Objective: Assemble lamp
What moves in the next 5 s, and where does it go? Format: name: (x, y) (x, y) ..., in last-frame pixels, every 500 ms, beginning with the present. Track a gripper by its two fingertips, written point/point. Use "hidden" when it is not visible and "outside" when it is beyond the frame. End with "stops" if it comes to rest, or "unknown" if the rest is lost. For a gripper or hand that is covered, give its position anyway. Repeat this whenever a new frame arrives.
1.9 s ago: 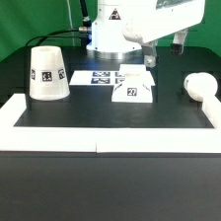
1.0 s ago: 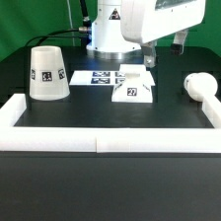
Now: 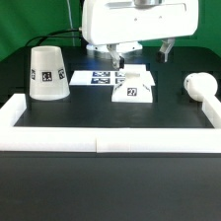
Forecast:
white lamp base: (132, 85) (132, 85) (132, 85) (132, 85) (132, 85) (132, 85) (132, 85) (133, 85) (142, 92) (155, 101) (169, 112)
gripper: (122, 67)/(157, 62) (117, 64)/(154, 63) (114, 64)/(151, 64) (112, 65)/(147, 64) (114, 66)/(148, 66) (116, 71)/(149, 71) (119, 73)/(146, 73) (120, 73)/(145, 73) (125, 77)/(152, 77) (139, 88)/(168, 87) (153, 97)/(185, 96)

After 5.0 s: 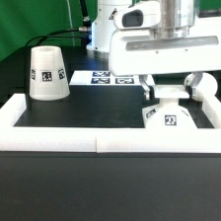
white lamp base: (169, 112) (183, 115) (193, 117) stops
gripper: (153, 97)/(185, 96) (172, 101)/(204, 99) (178, 104)/(211, 101) (178, 104)/(212, 102) (169, 96)/(210, 93) (158, 70)/(195, 68) (167, 64)/(202, 62) (185, 73)/(219, 70) (182, 72)/(216, 70) (187, 74)/(219, 72) (185, 76)/(218, 75)

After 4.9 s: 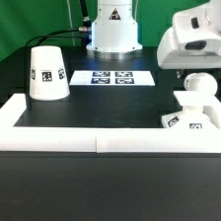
white lamp bulb: (201, 86) (201, 86) (201, 86) (201, 86) (200, 86) (195, 72) (192, 59) (192, 57) (191, 52) (184, 33) (185, 35)
gripper: (185, 76)/(218, 75) (188, 81)/(219, 80) (185, 86)/(217, 85) (184, 88)/(216, 87) (187, 88)/(213, 87) (179, 75)/(207, 72) (175, 53)/(204, 51) (177, 61)/(206, 58) (175, 54)/(205, 51) (168, 28)/(201, 26) (168, 30)/(200, 28)

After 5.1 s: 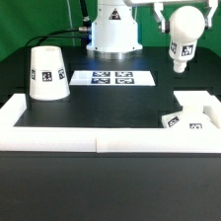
white lamp bulb: (185, 36) (187, 27) (188, 27) (189, 30) (195, 39) (198, 50) (201, 53) (204, 57) (202, 61) (201, 66) (198, 67)
gripper: (169, 33)/(201, 31) (169, 23)/(203, 21) (170, 22)/(204, 21) (170, 24)/(204, 24) (177, 32)/(212, 32) (179, 42)/(213, 43) (183, 45)/(216, 44) (186, 48)/(219, 47) (186, 51)/(218, 50) (185, 58)/(216, 57) (182, 60)/(213, 59)

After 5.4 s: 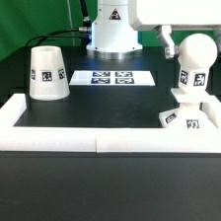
gripper: (178, 56)/(214, 55) (177, 44)/(216, 44) (175, 43)/(214, 42) (171, 46)/(210, 45) (179, 50)/(218, 45) (178, 56)/(217, 50) (181, 61)/(214, 56) (181, 61)/(214, 56) (178, 59)/(217, 58) (179, 58)/(215, 60) (184, 57)/(213, 62)

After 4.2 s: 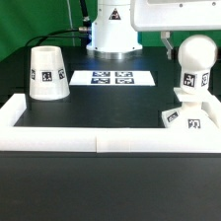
gripper: (178, 58)/(216, 59) (181, 58)/(215, 61) (183, 57)/(217, 62) (180, 57)/outside (179, 59)/outside (181, 62)/(218, 56) (187, 63)/(212, 56) (190, 63)/(208, 56) (187, 62)/(212, 57) (178, 60)/(214, 58) (175, 60)/(213, 61)

